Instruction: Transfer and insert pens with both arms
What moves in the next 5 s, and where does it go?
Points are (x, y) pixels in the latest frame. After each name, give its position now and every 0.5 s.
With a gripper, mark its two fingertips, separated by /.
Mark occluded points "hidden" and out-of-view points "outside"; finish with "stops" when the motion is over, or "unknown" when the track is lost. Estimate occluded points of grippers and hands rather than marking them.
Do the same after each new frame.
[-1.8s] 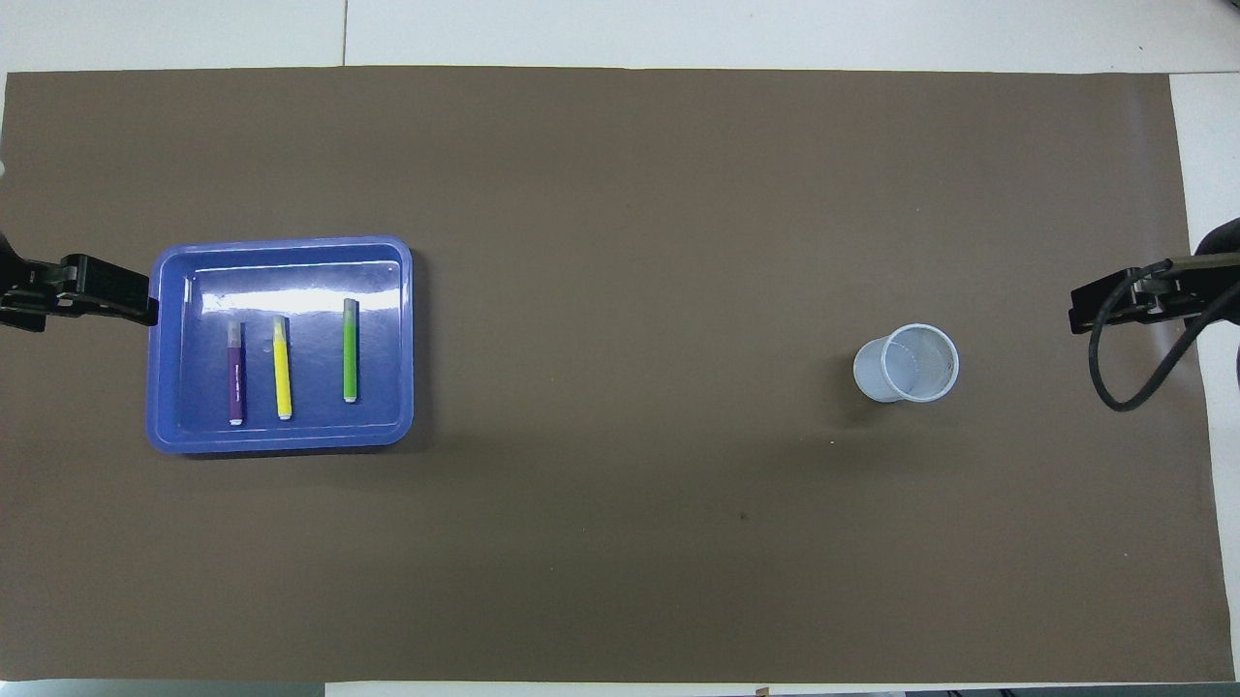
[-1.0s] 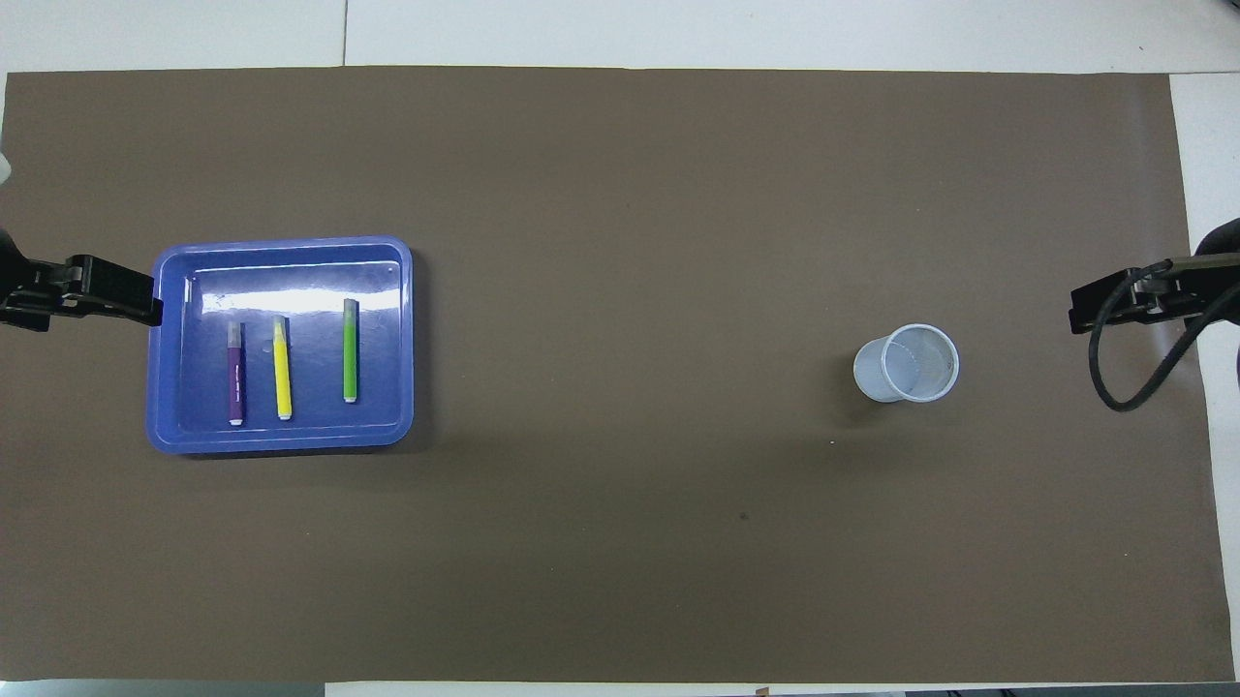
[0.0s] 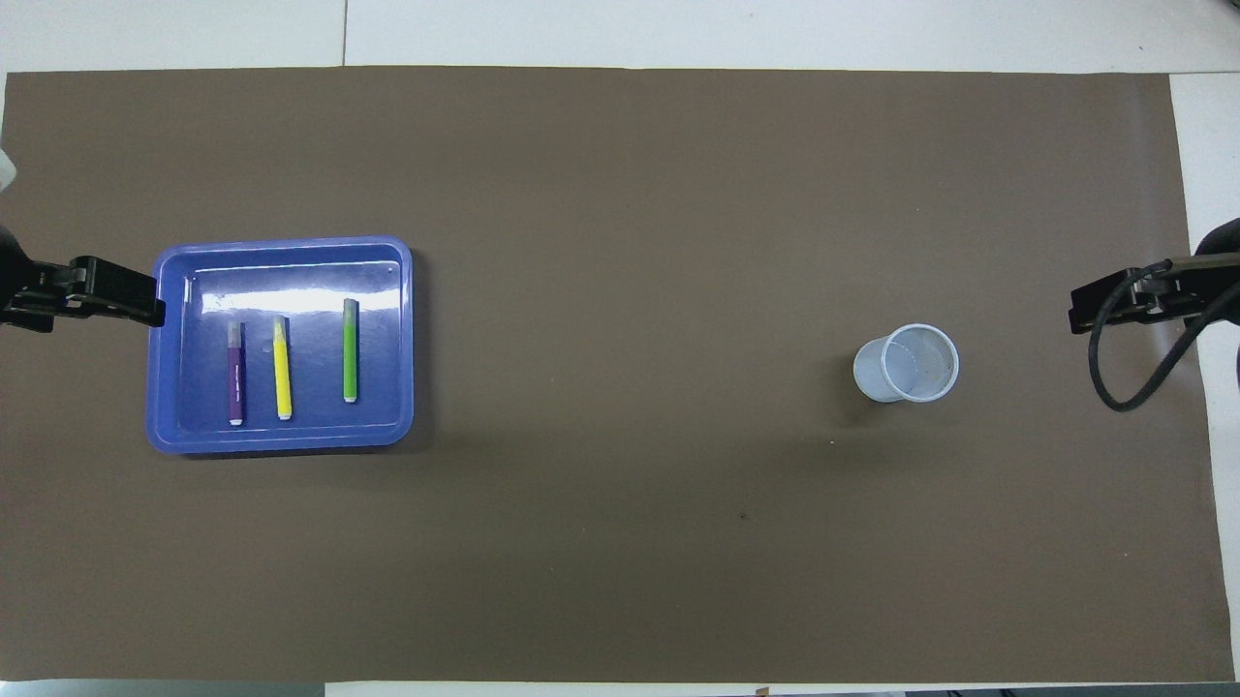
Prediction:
purple pen: (236, 374) (236, 374) (236, 374) (236, 374) (236, 374) (229, 374) (223, 368) (252, 350) (361, 326) (512, 314) (634, 335)
robot's left gripper: (151, 312)/(45, 319) (209, 331)/(119, 339) (232, 339)/(158, 341) (245, 344)/(181, 345) (246, 346)/(194, 346) (237, 347)/(211, 347) (231, 347)/(219, 347) (229, 315)/(217, 319) (333, 283)/(324, 296) (488, 298)/(483, 314) (601, 334)/(599, 350)
robot's right gripper: (1189, 315)/(1082, 320) (1189, 315)/(1082, 320) (1189, 315)/(1082, 320) (1189, 315)/(1082, 320) (1189, 315)/(1082, 320) (1189, 315)/(1082, 320) (1189, 315)/(1082, 320) (1189, 315)/(1082, 320) (1189, 336)/(1081, 341) (1087, 342)/(998, 344) (898, 344)/(823, 320)

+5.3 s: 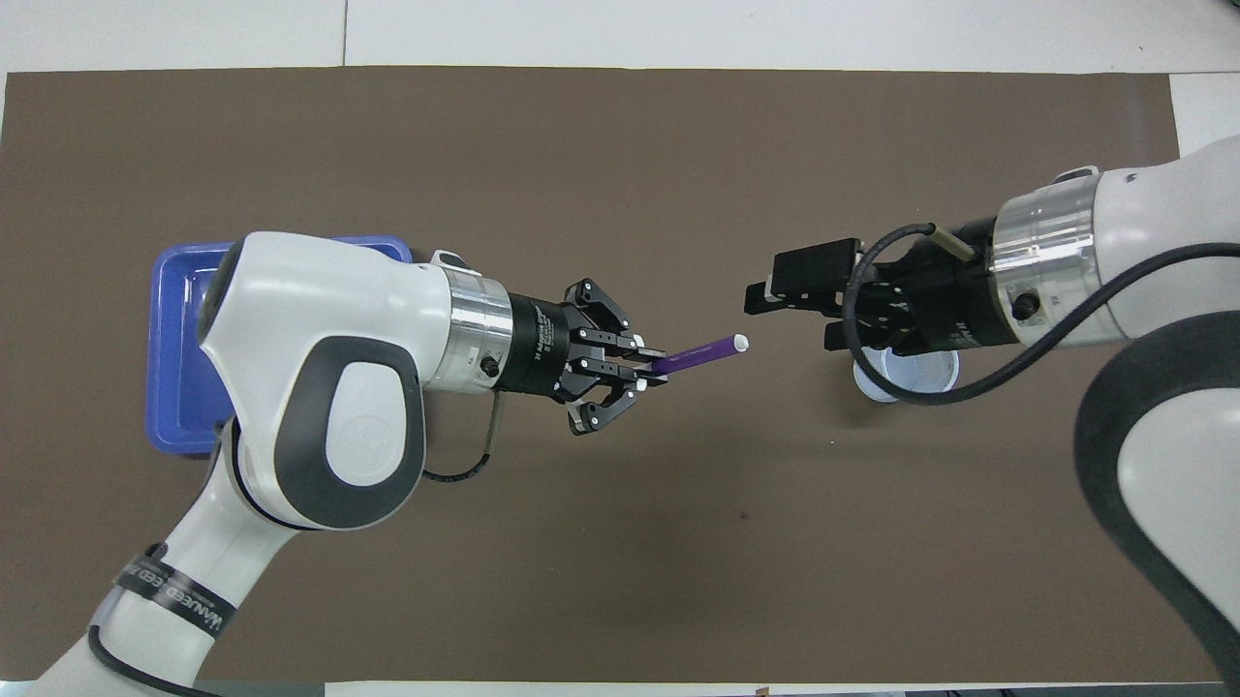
purple pen: (692, 356) (707, 358) (707, 360) (707, 361) (707, 359) (717, 361) (806, 361) (933, 356) (932, 349) (925, 356) (898, 353)
robot's left gripper: (658, 356)/(659, 373) (678, 361)/(681, 377) (678, 362)/(681, 378) (677, 363)/(680, 379) (677, 358)/(681, 376) (616, 280)/(641, 368) (526, 267)/(544, 356) (447, 297)/(428, 384) (324, 312)/(272, 374) (299, 318)/(230, 337) (309, 335)/(242, 332)
robot's right gripper: (826, 335)/(753, 302) (773, 345)/(702, 319) (753, 354)/(711, 341) (743, 350)/(720, 342) (738, 345)/(724, 341) (747, 340)/(733, 335) (860, 339)/(844, 339) (956, 332)/(940, 338) (964, 311)/(949, 318) (947, 337)/(933, 343) (960, 331)/(922, 347)

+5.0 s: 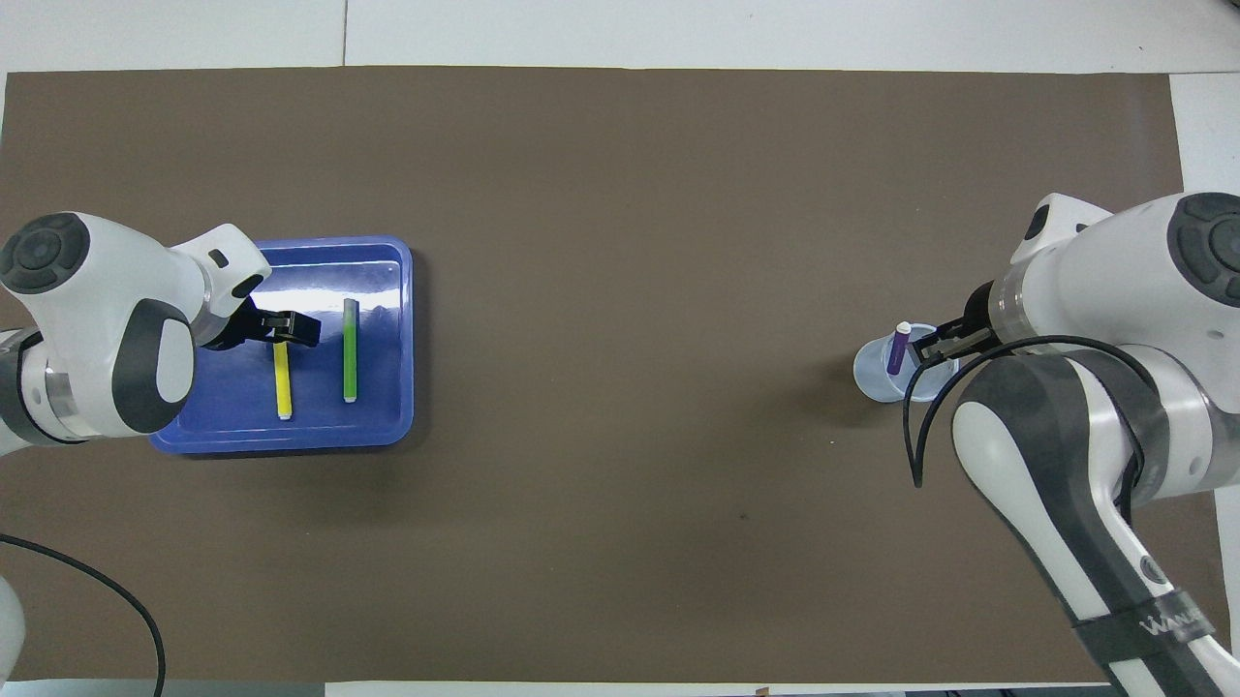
yellow pen: (283, 368) (283, 368) (277, 370) (276, 360) (287, 347) (382, 328) (525, 315) (566, 358) stops
robot's left gripper: (309, 336)/(243, 333) (303, 345)/(250, 343) (283, 345)/(272, 344) (282, 345)/(269, 345) (282, 323)/(270, 328) (386, 310)/(378, 324) (518, 304)/(516, 321) (553, 355)/(552, 372) stops
robot's right gripper: (961, 331)/(921, 348) (938, 319)/(887, 337) (855, 319)/(807, 323) (780, 336)/(729, 322) (705, 340)/(644, 317) (665, 350)/(604, 316) (651, 355)/(587, 317) (635, 341)/(575, 311) (628, 361)/(568, 337) (628, 373)/(579, 358) (630, 361)/(589, 348)

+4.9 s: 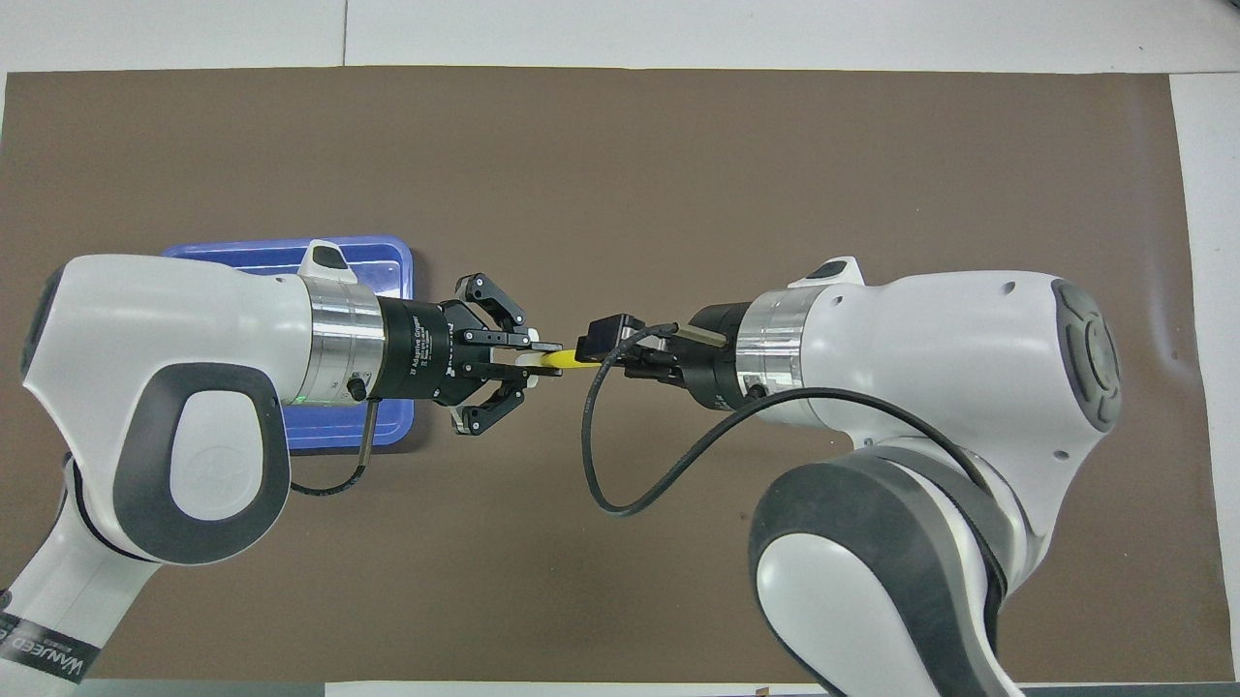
yellow pen: (573, 360) (577, 358) (612, 359) (723, 357) (898, 349) (933, 353) (922, 352) (917, 352) hidden hidden hidden
robot's left gripper: (553, 347)/(553, 364) (557, 348)/(557, 365) (551, 328)/(552, 365) (481, 271)/(488, 366) (368, 285)/(352, 372) (314, 306)/(271, 373) (300, 336)/(230, 359) (305, 338)/(234, 337) (342, 339)/(275, 337) (361, 338)/(301, 338) (340, 336)/(328, 337)
robot's right gripper: (631, 364)/(587, 350) (609, 356)/(595, 351) (616, 354)/(601, 350) (768, 346)/(752, 347) (966, 317)/(951, 326) (952, 338)/(940, 348) (957, 338)/(936, 354) (938, 313)/(900, 345) (779, 330)/(733, 336) (741, 342)/(697, 340) (736, 343)/(692, 340)

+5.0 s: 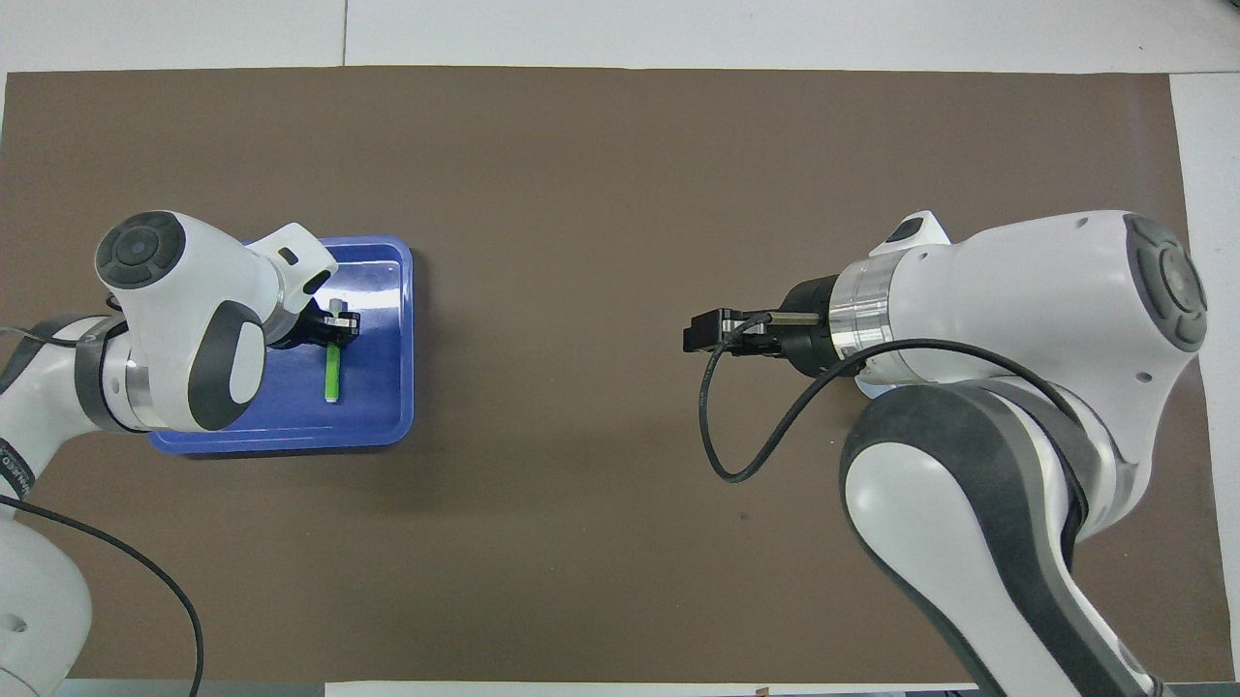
green pen: (333, 350) (326, 344) (397, 337) (533, 342) (566, 358) (568, 355) (571, 354) (572, 350) (572, 347) (574, 348) (603, 354)
robot's left gripper: (340, 337)/(328, 337) (329, 328)/(317, 329) (378, 315)/(367, 326) (523, 330)/(518, 345) (563, 351)/(561, 367) (558, 344)/(557, 360) (563, 342)/(562, 358) stops
robot's right gripper: (736, 343)/(692, 340) (736, 344)/(691, 340) (732, 346)/(684, 339) (698, 348)/(651, 323) (654, 357)/(605, 336) (648, 358)/(607, 341) (628, 370)/(590, 357) (639, 359)/(602, 344) (637, 353)/(610, 341) stops

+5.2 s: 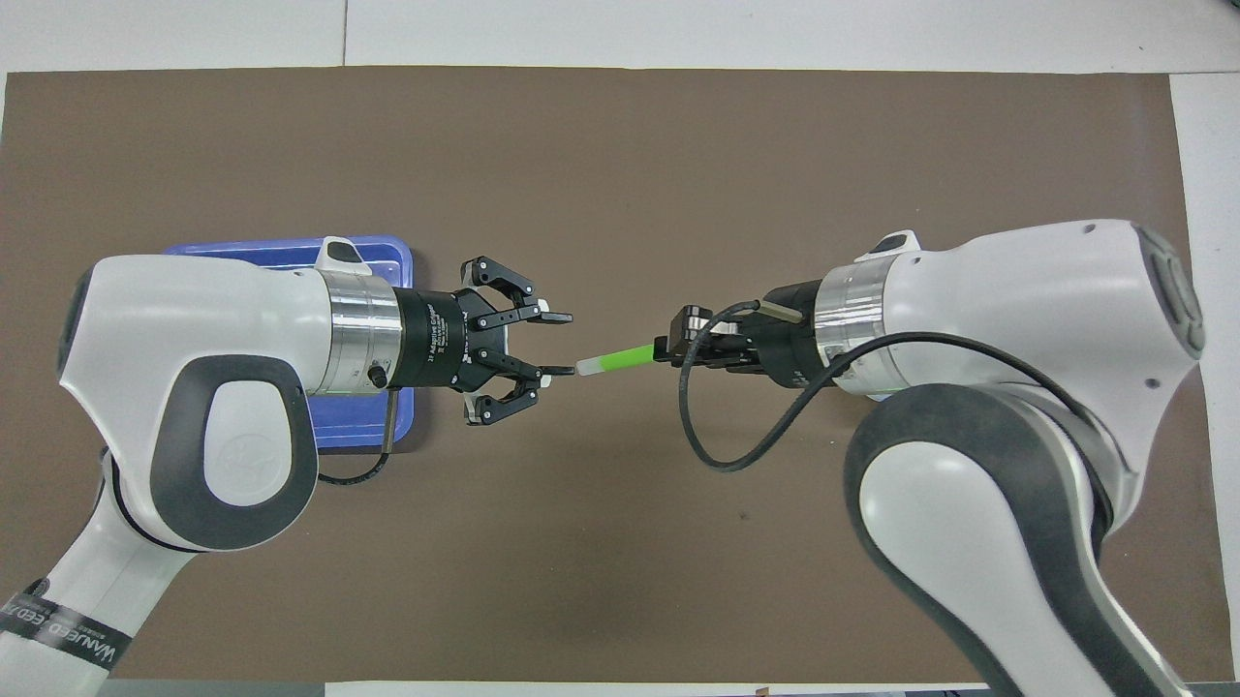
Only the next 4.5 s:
green pen: (628, 358) (813, 346) (933, 343) (926, 355) (895, 364) stops
robot's left gripper: (562, 316)/(565, 364) (547, 288)/(552, 383) (536, 278)/(543, 372) (465, 272)/(454, 366) (314, 301)/(255, 372) (198, 335)/(95, 360) (148, 370)/(42, 363) (145, 356)/(38, 353) (146, 347)/(37, 344) (147, 346)/(39, 343)
robot's right gripper: (680, 354)/(667, 350) (945, 332)/(930, 338) (969, 313)/(957, 324) (960, 336)/(949, 347) (997, 304)/(939, 360) (1039, 300)/(956, 349) (1182, 308)/(1074, 348) outside/(1134, 348) stops

